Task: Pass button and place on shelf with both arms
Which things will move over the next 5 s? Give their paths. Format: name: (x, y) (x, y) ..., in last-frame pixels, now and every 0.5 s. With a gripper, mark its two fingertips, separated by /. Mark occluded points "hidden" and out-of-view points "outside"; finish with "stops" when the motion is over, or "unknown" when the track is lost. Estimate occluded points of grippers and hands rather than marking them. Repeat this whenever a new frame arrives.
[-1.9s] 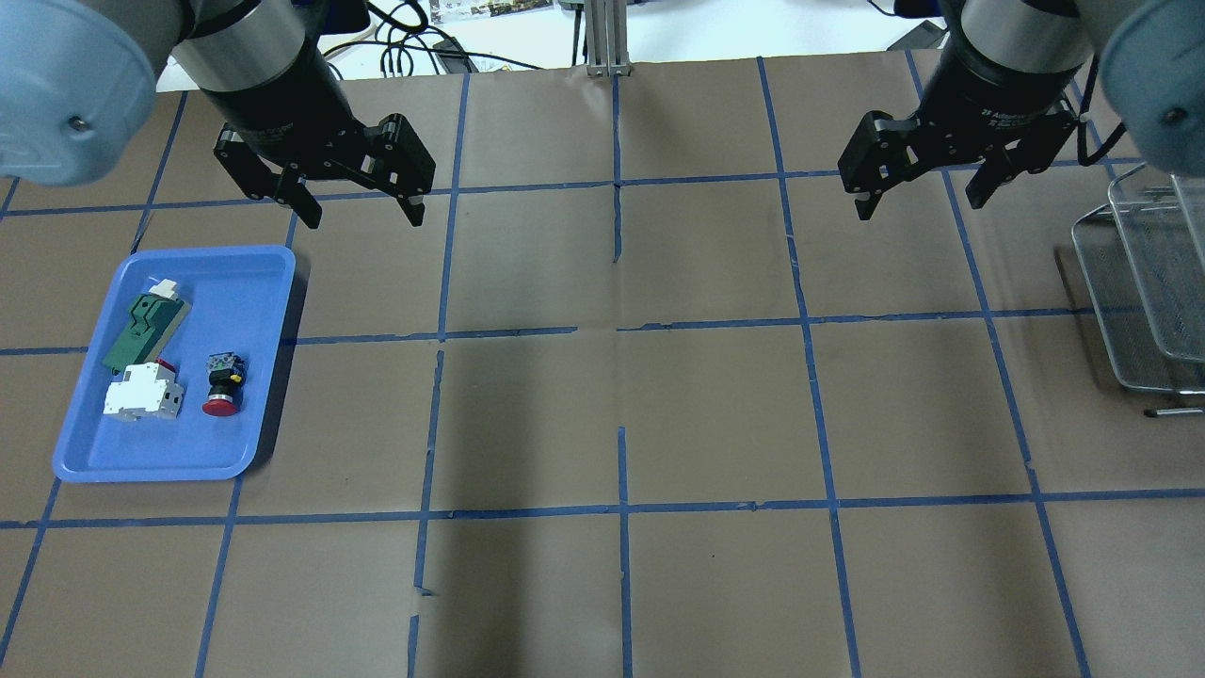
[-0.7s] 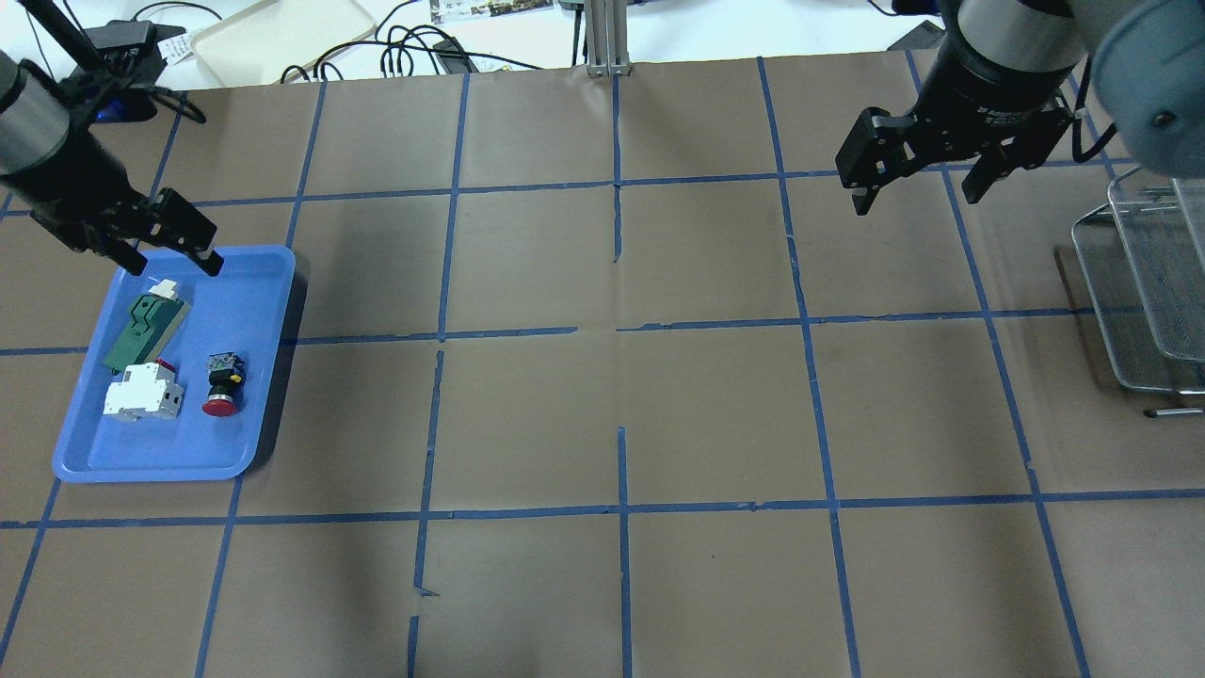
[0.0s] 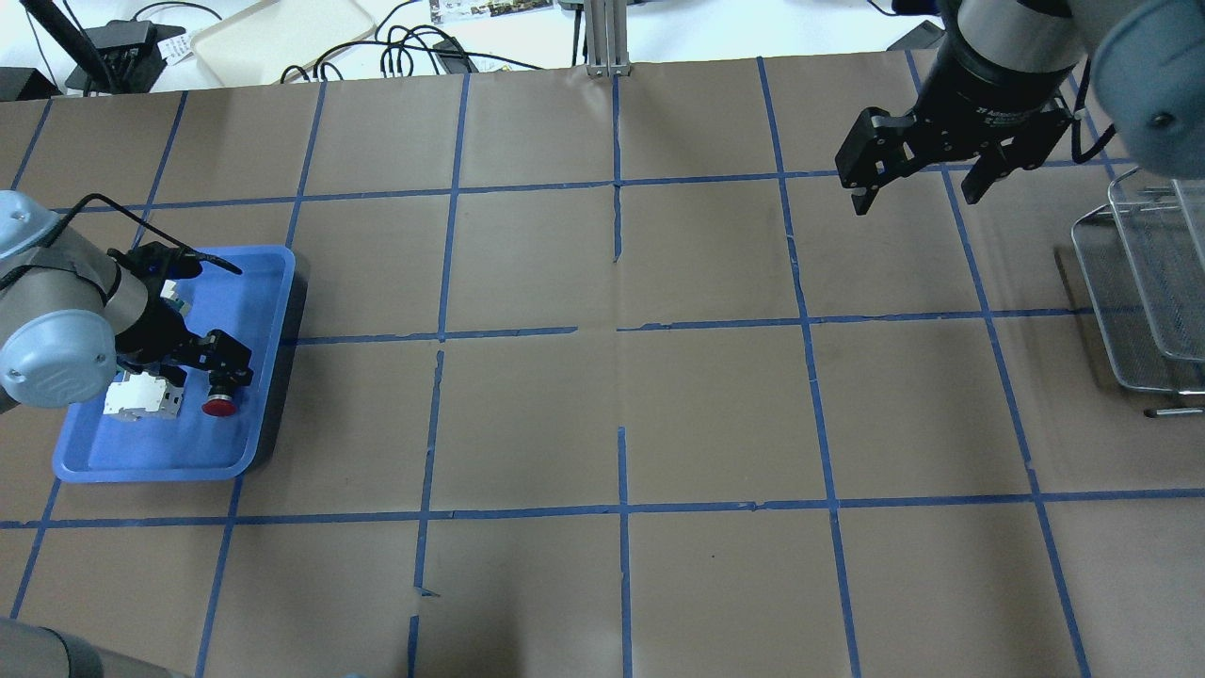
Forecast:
red push button with black body: (224, 382) (224, 382) (220, 381) (228, 336) (346, 278) (463, 219) (550, 212) (593, 232) (613, 232) (631, 232) (636, 231)
robot's left gripper: (187, 380)/(249, 379) (186, 390)/(245, 390) (213, 394)/(235, 394) (217, 342)/(237, 346) (285, 223)/(302, 237) (453, 177)/(463, 199) (541, 219)/(544, 244) (589, 230)/(593, 255) (612, 230)/(615, 255) (628, 231)/(630, 256) (634, 229)/(636, 255)
robot's right gripper: (863, 206)/(965, 196) (863, 206)/(965, 196) (863, 206)/(965, 196) (862, 207)/(964, 197) (862, 207)/(964, 197) (861, 216)/(962, 206) (869, 217)/(967, 202) (883, 225)/(959, 194) (844, 235)/(908, 201) (803, 239)/(849, 192) (755, 241)/(792, 183)

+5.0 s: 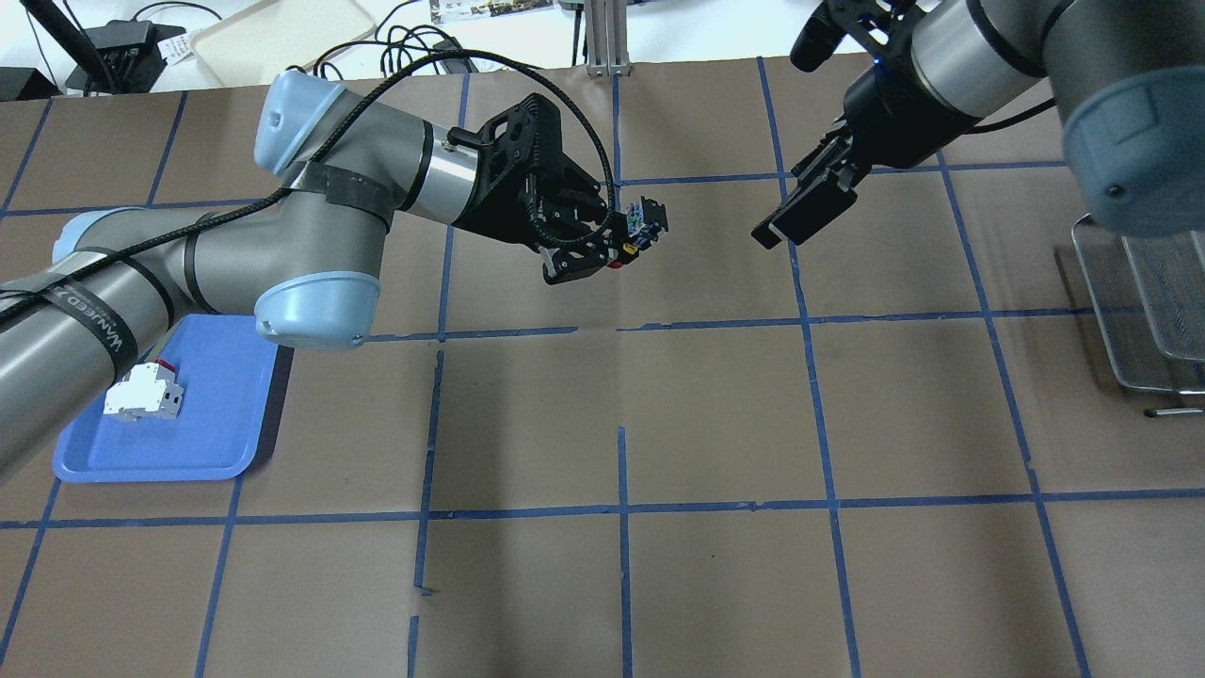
red push button with black body: (636, 232) (636, 230) (636, 230) (636, 230) (636, 230) (636, 230) (636, 230) (679, 224) (726, 218) (897, 192) hidden
robot's left gripper: (633, 230)/(636, 255) (633, 228)/(636, 254) (633, 227)/(636, 253) (632, 227)/(635, 253) (632, 228)/(635, 253) (632, 228)/(635, 254) (632, 228)/(635, 254) (625, 209)/(631, 263) (601, 197)/(615, 271) (553, 189)/(576, 257) (469, 160)/(503, 222)
robot's right gripper: (761, 239)/(798, 182) (688, 252)/(715, 184) (674, 253)/(682, 176) (674, 261)/(677, 183) (644, 261)/(646, 183) (644, 261)/(645, 186) (644, 247)/(644, 212) (647, 245)/(647, 211) (702, 235)/(703, 202) (902, 204)/(907, 173) (1190, 195)/(1196, 161)

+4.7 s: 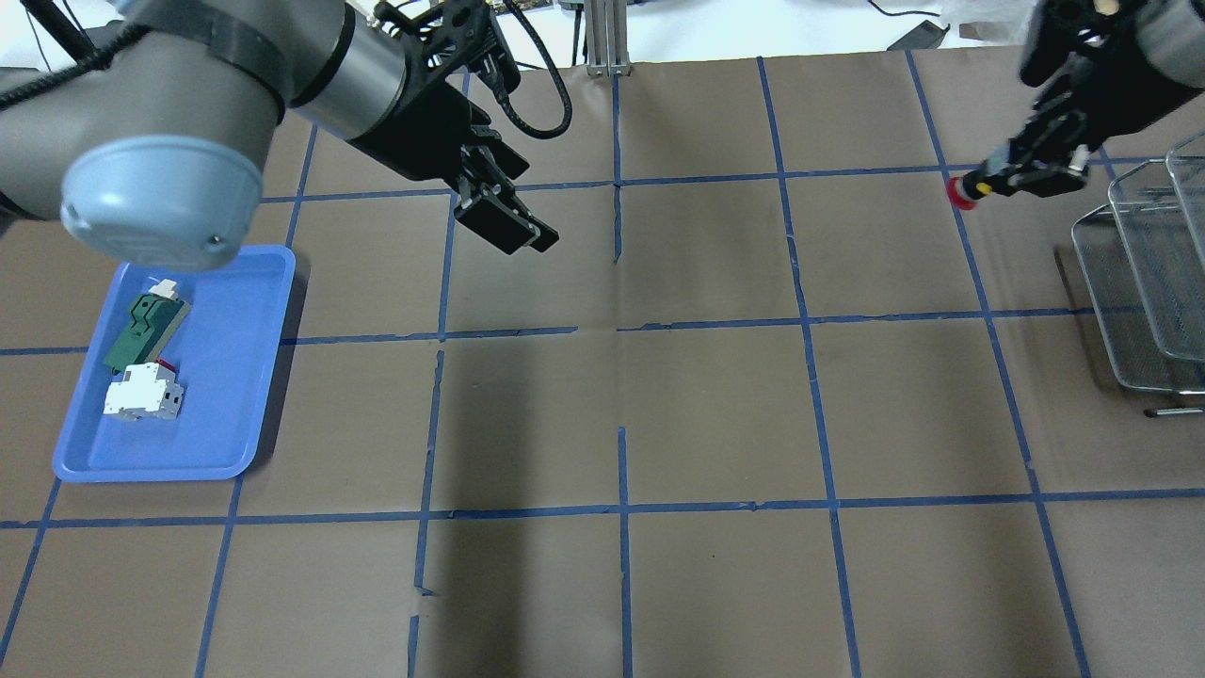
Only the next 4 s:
robot's left gripper: (528, 177)/(555, 243) (438, 158)/(476, 219) (364, 158)/(421, 202) (305, 149)/(389, 162) (274, 172)/(368, 161) (259, 202)/(358, 188) (278, 203)/(376, 189) (287, 203)/(385, 193) (292, 202)/(388, 195)
robot's right gripper: (992, 189)/(1000, 158) outside outside outside outside outside (1158, 180)/(1197, 106) (897, 180)/(972, 132) (855, 168)/(954, 161)

